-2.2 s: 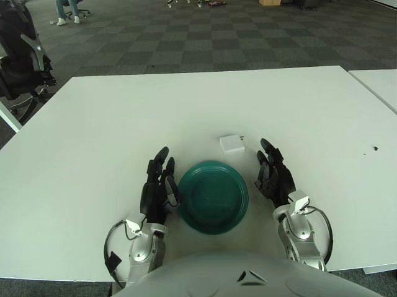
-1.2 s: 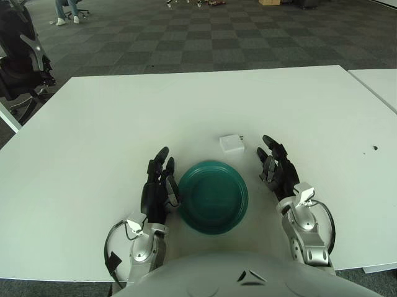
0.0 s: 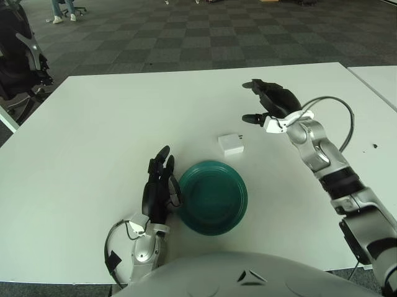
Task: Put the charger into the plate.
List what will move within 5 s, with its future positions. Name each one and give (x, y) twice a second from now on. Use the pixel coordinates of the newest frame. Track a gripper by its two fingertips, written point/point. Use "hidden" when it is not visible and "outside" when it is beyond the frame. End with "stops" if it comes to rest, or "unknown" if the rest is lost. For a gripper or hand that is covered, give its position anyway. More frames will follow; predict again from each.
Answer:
white charger: (232, 145) (232, 145) (232, 145) (231, 145) (230, 144) (228, 143) (226, 140) (226, 139) (230, 137) (234, 135) (237, 126)
left gripper: (171, 176)/(168, 146) (172, 176)/(169, 146) (173, 176)/(170, 146) (174, 176)/(171, 146) (176, 176)/(172, 147) (177, 176)/(173, 147) (178, 176)/(173, 147) (180, 176)/(175, 147) (180, 175)/(176, 146) stops
right gripper: (243, 118)/(243, 85) (235, 126)/(226, 90) (234, 136)/(221, 104) (234, 145)/(218, 114) (233, 150)/(218, 120) (232, 155)/(217, 125) (227, 155)/(216, 125) (225, 152)/(218, 124) (228, 149)/(222, 125) (233, 146)/(227, 123) (235, 139)/(230, 114)

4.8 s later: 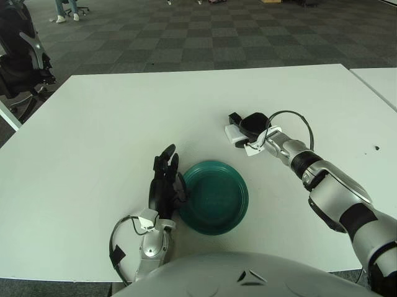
white charger: (237, 133) (236, 116) (225, 117) (220, 145) (217, 178) (219, 200) (219, 202) (222, 199) (217, 199) stops
left gripper: (179, 173)/(174, 145) (179, 172)/(173, 144) (179, 171)/(173, 144) (180, 173)/(173, 145) (181, 173)/(173, 145) (184, 173)/(175, 146) (184, 171)/(176, 146) (182, 170)/(174, 144) (179, 168)/(173, 143) (177, 166)/(175, 141) (175, 165)/(176, 140)
right gripper: (236, 145)/(230, 121) (235, 129)/(229, 103) (225, 134)/(215, 105) (224, 162)/(206, 133) (227, 194)/(198, 164) (232, 216)/(192, 189) (232, 218)/(193, 190) (234, 214)/(204, 185) (227, 215)/(201, 185) (228, 212)/(202, 182) (230, 211)/(202, 180)

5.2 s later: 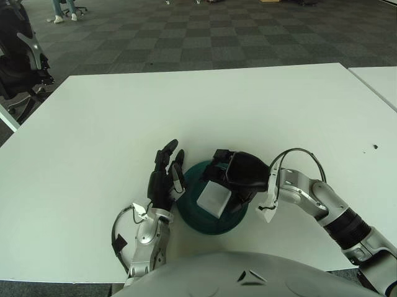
left gripper: (175, 165)/(177, 140) (175, 164)/(175, 139) (173, 165)/(172, 139) (169, 166)/(169, 139) (167, 167)/(169, 141) (167, 172)/(170, 145) (167, 178)/(170, 150) (167, 178)/(168, 150) (167, 178)/(165, 150) (167, 178)/(162, 150) (168, 179)/(160, 150)
right gripper: (231, 211)/(202, 179) (228, 202)/(191, 163) (227, 195)/(193, 154) (224, 169)/(201, 126) (233, 148)/(216, 113) (253, 152)/(238, 123) (272, 156)/(260, 132) (274, 156)/(265, 132) (271, 155)/(267, 130) (268, 155)/(267, 128) (265, 157)/(265, 129)

